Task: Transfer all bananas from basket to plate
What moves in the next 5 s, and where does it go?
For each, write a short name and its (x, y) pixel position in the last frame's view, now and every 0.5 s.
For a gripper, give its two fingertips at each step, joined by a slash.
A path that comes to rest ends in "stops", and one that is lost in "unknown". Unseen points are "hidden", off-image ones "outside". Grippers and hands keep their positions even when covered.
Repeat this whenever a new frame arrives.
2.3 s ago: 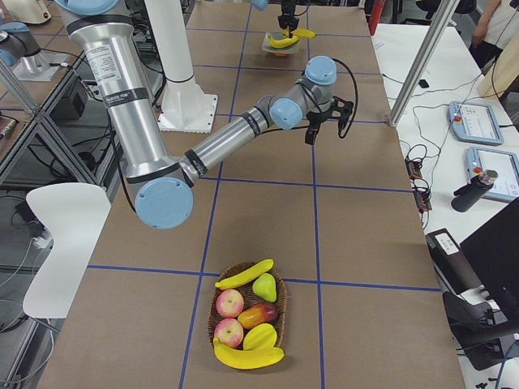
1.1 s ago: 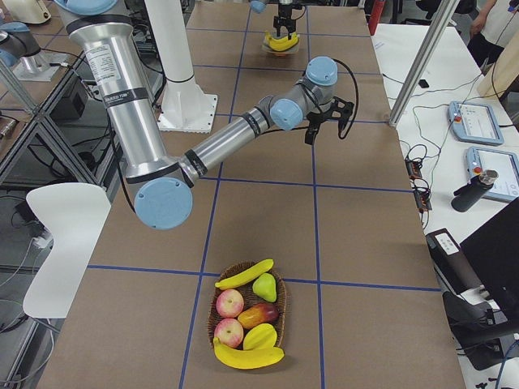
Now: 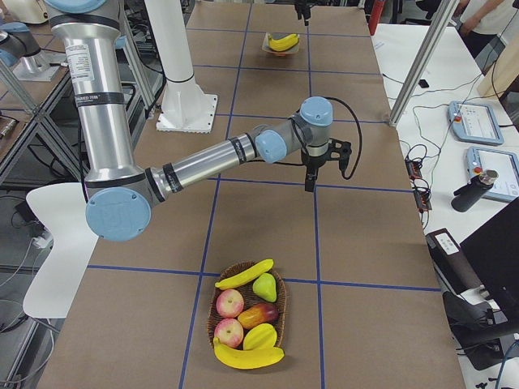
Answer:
robot's left gripper: (299, 19)/(305, 25) (302, 15)/(306, 23) (303, 11)/(305, 20) stops
robot's right gripper: (315, 167)/(310, 189) (306, 186)/(304, 208) (303, 200)/(303, 223) (302, 215)/(302, 239) (294, 246)/(297, 273) (279, 267)/(283, 297) (274, 285)/(278, 316) (267, 299)/(270, 332) (257, 311)/(260, 345) (251, 329)/(252, 364) (273, 332)/(277, 367)

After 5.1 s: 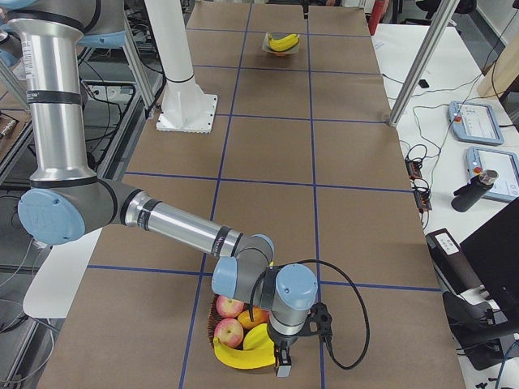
robot's right gripper: (276, 331)/(279, 366) (286, 331)/(289, 366) (289, 332)/(292, 368) (288, 335)/(290, 371) (281, 338)/(282, 372) (273, 337)/(276, 371) (274, 341)/(274, 374) (274, 342)/(274, 373) (272, 344)/(272, 371) (270, 344)/(270, 368) (271, 348)/(271, 363)

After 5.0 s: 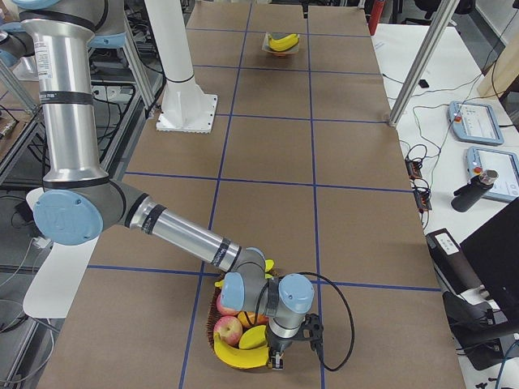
large curved banana: (244, 356) (251, 347) (258, 337) (282, 301) (313, 237) (308, 189) (304, 141) (295, 106) (282, 87) (269, 73) (266, 70)
robot's left gripper: (304, 9)/(304, 17) (304, 9)/(304, 17) (304, 9)/(304, 17) (303, 9)/(304, 17) (302, 10)/(303, 18) (303, 11)/(304, 18) (305, 13)/(308, 18) (304, 14)/(306, 16) (297, 24)/(297, 23) (289, 30)/(291, 28) (278, 42)/(282, 39)
robot's right gripper: (270, 348)/(271, 363) (279, 343)/(280, 358) (282, 340)/(285, 355) (315, 291)/(318, 305) (351, 220)/(352, 232) (347, 159)/(345, 169) (327, 124)/(325, 133) (309, 103)/(308, 113) (292, 76)/(292, 85) (283, 64)/(282, 73) (281, 62)/(280, 71)

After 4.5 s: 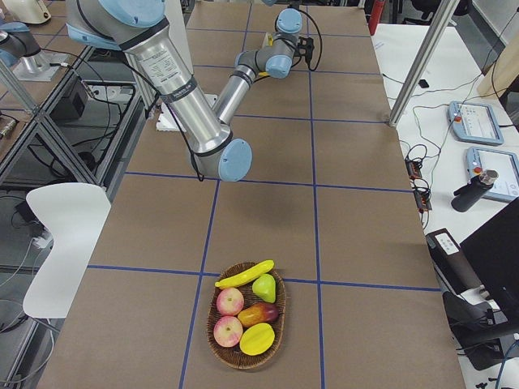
large curved banana: (268, 71) (266, 70) (264, 69) (264, 69) (264, 69) (264, 69) (263, 67) (263, 65) (267, 59) (280, 46) (285, 42)
robot's left gripper: (288, 31)/(291, 29) (277, 43)/(281, 40) (265, 54)/(268, 51) (258, 63)/(260, 60) (254, 67)/(256, 65) (253, 71)/(254, 69) (252, 72)/(253, 71) (251, 72)/(253, 71) (256, 70)/(258, 70) (267, 55)/(270, 55) (275, 43)/(279, 44)
robot's right gripper: (283, 64)/(282, 73) (281, 62)/(280, 71) (281, 61)/(280, 70) (281, 61)/(280, 70) (281, 61)/(280, 70) (281, 62)/(280, 71) (281, 59)/(280, 72) (284, 50)/(281, 70) (305, 57)/(299, 78) (316, 79)/(308, 99) (320, 88)/(311, 108)

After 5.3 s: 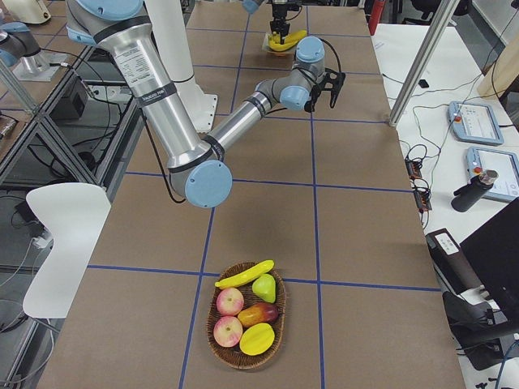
robot's left gripper: (277, 43)/(282, 44) (281, 43)/(286, 45) (281, 44)/(286, 46) (279, 43)/(284, 45) (276, 40)/(285, 44) (281, 35)/(290, 39) (293, 21)/(300, 26) (301, 16)/(306, 23) (303, 16)/(308, 22) (304, 16)/(309, 23) (307, 17)/(312, 24)
robot's right gripper: (321, 90)/(312, 110) (320, 93)/(312, 113) (321, 95)/(312, 115) (321, 96)/(313, 116) (321, 97)/(313, 117) (328, 111)/(321, 132) (326, 153)/(323, 174) (303, 206)/(305, 230) (269, 241)/(273, 267) (255, 255)/(259, 280) (249, 257)/(253, 281)

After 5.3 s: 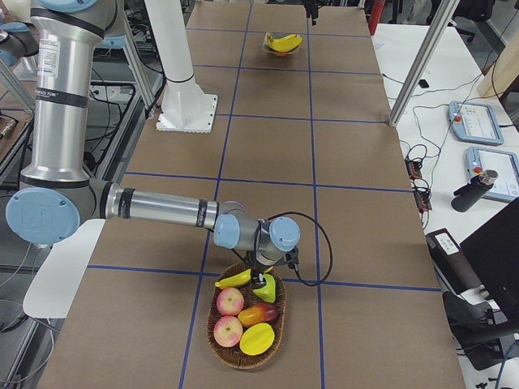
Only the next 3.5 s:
slender banana: (246, 276) (246, 276) (249, 276) (252, 275) (253, 268) (255, 260) (278, 208) (303, 150)
green pear: (265, 288) (265, 288) (270, 289) (275, 290) stops
robot's right gripper: (246, 259)/(250, 282) (244, 263)/(247, 282) (247, 269)/(251, 286) (251, 271)/(254, 284) (253, 264)/(256, 275) (258, 252)/(260, 263) (294, 212)/(294, 223) (313, 148)/(311, 157)

